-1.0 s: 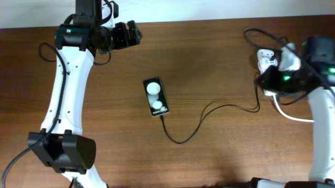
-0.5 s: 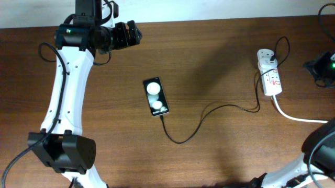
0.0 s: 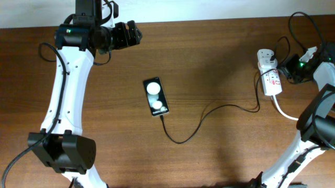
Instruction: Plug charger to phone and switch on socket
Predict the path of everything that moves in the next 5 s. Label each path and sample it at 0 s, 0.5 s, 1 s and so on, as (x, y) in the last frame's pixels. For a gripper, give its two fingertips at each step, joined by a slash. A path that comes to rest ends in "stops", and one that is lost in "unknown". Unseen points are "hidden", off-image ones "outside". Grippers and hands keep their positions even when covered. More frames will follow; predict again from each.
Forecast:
robot's left gripper: (117, 43)/(140, 35) (117, 43)/(140, 35) (117, 43)/(140, 35) (117, 43)/(140, 35) (117, 43)/(140, 35) (117, 43)/(140, 35) (117, 43)/(140, 35) (117, 44)/(140, 36) (95, 78)/(123, 81) (85, 116)/(114, 116) (85, 119)/(113, 119)
robot's right gripper: (277, 67)/(277, 67) (274, 70)/(274, 70) (273, 71)/(273, 71) (290, 45)/(290, 45) (237, 87)/(270, 82) (239, 72)/(273, 69) (233, 110)/(261, 106) (230, 115)/(256, 111) stops

